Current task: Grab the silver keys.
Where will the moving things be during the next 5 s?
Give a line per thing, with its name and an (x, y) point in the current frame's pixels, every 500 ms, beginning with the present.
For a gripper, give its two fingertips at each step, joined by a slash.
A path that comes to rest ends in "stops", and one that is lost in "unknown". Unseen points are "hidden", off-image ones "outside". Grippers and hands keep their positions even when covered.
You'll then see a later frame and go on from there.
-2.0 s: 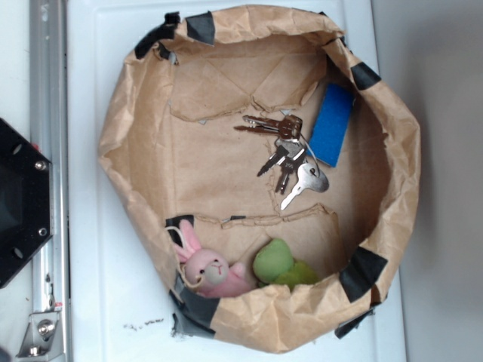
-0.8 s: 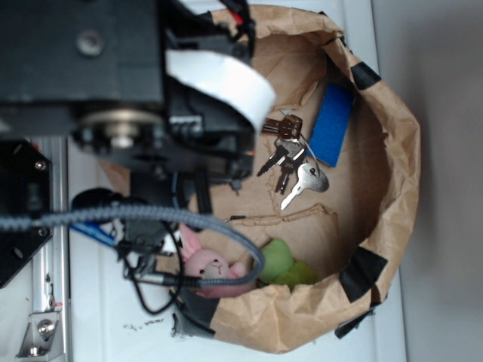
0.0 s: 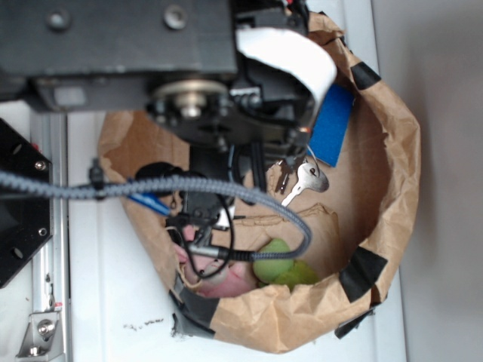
silver keys on a ring: (288, 157) (288, 157) (288, 157) (288, 157) (288, 157) (288, 157) (288, 157) (288, 157) (288, 157) (282, 154) (278, 154)
black robot gripper: (230, 215)/(235, 148) (236, 211)/(262, 151) (253, 192)/(296, 146) (266, 181)/(316, 139) (270, 169)/(322, 128) (283, 170)/(331, 128) (278, 184)/(326, 142) (274, 184)/(320, 144) (279, 178)/(315, 148) (279, 174)/(303, 154) (276, 175)/(300, 156)

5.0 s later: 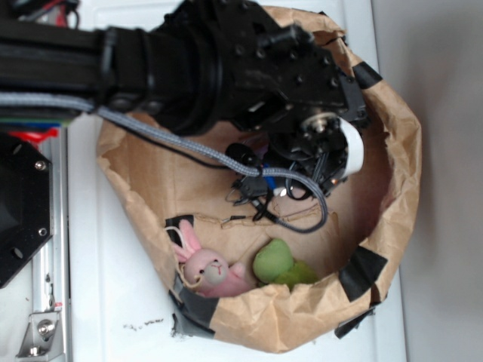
silver keys on a ring: (278, 154) (267, 155) stops
black robot gripper: (276, 175)/(300, 156) (283, 152)/(317, 128) (283, 116)/(322, 93) (274, 123)/(326, 87) (254, 134)/(318, 92) (248, 132)/(314, 89) (260, 148)/(320, 104) (244, 170)/(301, 130) (212, 193)/(269, 159) (194, 202)/(253, 175) (204, 201)/(264, 173)

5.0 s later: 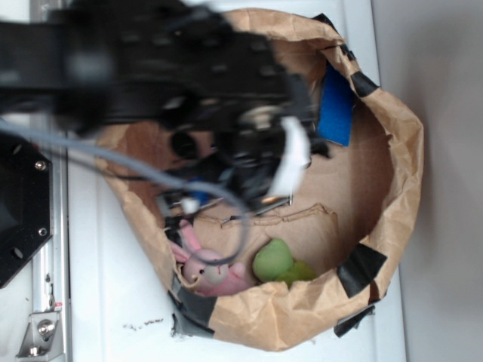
silver keys on a ring: (266, 155) (266, 155) (266, 155) (266, 155) (266, 155) (266, 155) (266, 155) (252, 164) (238, 173) (221, 181) (218, 182)
black robot gripper: (204, 201)/(264, 173) (243, 186)/(299, 149) (252, 172)/(304, 136) (250, 168)/(288, 143) (253, 164)/(286, 143) (260, 165)/(300, 137) (258, 167)/(304, 134) (237, 177)/(284, 146) (217, 184)/(264, 157) (201, 192)/(249, 165) (209, 189)/(257, 161)

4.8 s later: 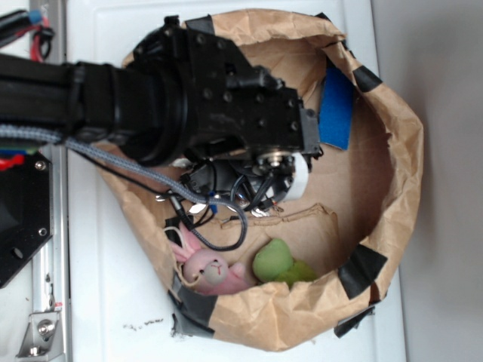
silver keys on a ring: (217, 182) (220, 182) (220, 183) (220, 183) (220, 183) (224, 181) (234, 177) (233, 178) (231, 179) stops
black robot gripper: (202, 193)/(249, 166) (220, 183)/(268, 153) (228, 180)/(275, 150) (238, 179)/(284, 148) (232, 185)/(278, 155) (231, 191)/(277, 163) (252, 193)/(297, 166) (250, 191)/(285, 169) (248, 189)/(274, 172) (246, 188)/(269, 173) (243, 188)/(266, 173)

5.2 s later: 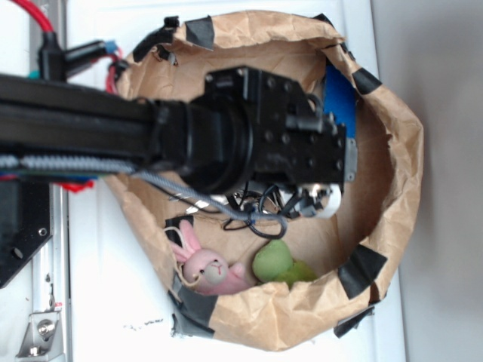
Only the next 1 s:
silver keys on a ring: (228, 179) (263, 138) (299, 97)
black robot gripper: (241, 188)/(264, 173) (265, 141)/(299, 122) (290, 94)/(334, 71)

